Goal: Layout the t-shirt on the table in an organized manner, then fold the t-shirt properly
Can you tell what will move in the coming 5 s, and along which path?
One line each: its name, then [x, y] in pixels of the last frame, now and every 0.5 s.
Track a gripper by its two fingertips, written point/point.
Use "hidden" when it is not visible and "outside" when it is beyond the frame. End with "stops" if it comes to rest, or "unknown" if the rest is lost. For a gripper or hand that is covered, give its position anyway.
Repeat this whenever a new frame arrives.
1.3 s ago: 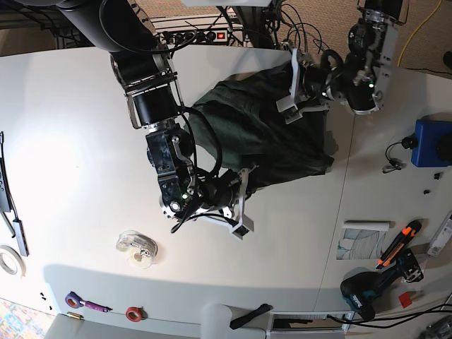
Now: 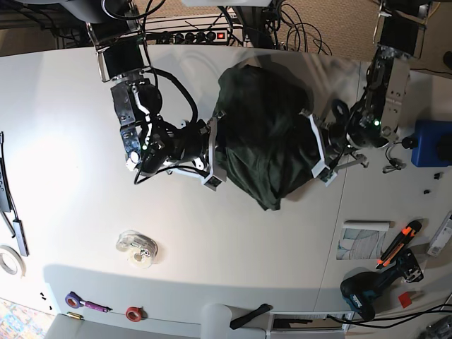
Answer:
dark green t-shirt: [264, 134] [263, 142] [246, 151] [232, 157] [232, 157] [233, 160] [194, 163] [103, 136] [56, 111] stops
robot's left gripper: [310, 154]/[309, 154] [301, 181]/[301, 180] [301, 199]/[301, 198] [309, 205]/[298, 199] [342, 230]/[334, 228] [358, 213]/[351, 211] [353, 209]/[347, 207] [345, 211]/[339, 209] [345, 211]/[339, 209] [335, 221]/[334, 220] [363, 196]/[363, 196]
robot's right gripper: [220, 135]/[220, 136] [219, 131]/[219, 131] [173, 170]/[173, 170] [173, 181]/[156, 188] [216, 212]/[215, 212] [236, 169]/[236, 169] [179, 172]/[178, 172] [96, 130]/[96, 130] [44, 116]/[44, 116] [27, 177]/[27, 177] [37, 164]/[37, 164]

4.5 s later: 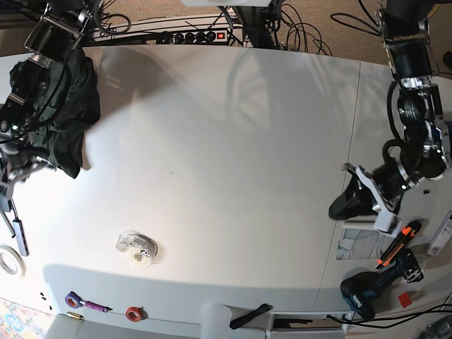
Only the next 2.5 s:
robot's left gripper: [335, 221]/[334, 220] [363, 196]/[363, 196] [385, 68]/[385, 68] outside outside [291, 18]/[290, 18]
robot's right gripper: [27, 177]/[27, 177] [37, 164]/[37, 164] [67, 71]/[67, 71] outside outside [180, 14]/[179, 13]

